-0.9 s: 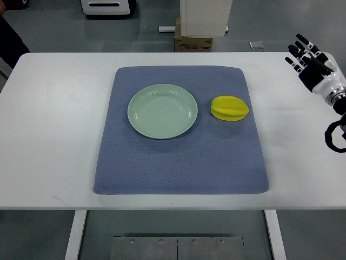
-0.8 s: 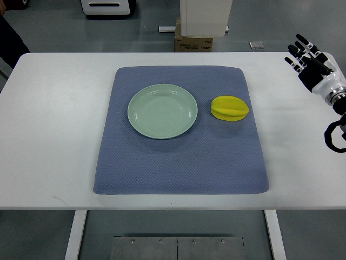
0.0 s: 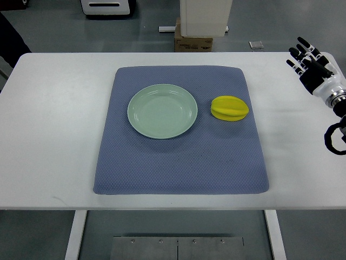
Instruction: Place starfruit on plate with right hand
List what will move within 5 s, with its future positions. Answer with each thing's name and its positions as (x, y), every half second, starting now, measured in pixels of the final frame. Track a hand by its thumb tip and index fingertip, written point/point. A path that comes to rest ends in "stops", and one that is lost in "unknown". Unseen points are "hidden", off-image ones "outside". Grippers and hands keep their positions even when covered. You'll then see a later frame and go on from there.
right robot hand: (290, 49)/(298, 38) (297, 49)/(308, 39) (302, 49)/(315, 40) (287, 49)/(300, 37) (259, 64)/(270, 42) (248, 95)/(253, 66) (239, 112)/(240, 80) (230, 121)/(229, 90) (228, 126)/(226, 95) (228, 126)/(224, 98) (226, 118)/(223, 93)

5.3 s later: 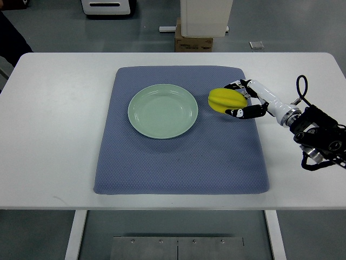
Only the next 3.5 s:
yellow starfruit: (228, 101) (232, 75) (192, 81) (165, 97) (162, 106) (175, 103) stops
right robot hand: (225, 112)/(224, 87) (231, 86)/(230, 60) (191, 93)/(189, 65) (165, 108)/(162, 82) (161, 114)/(157, 89) (160, 108)/(157, 77) (185, 81)/(193, 55) (220, 69)/(234, 54)

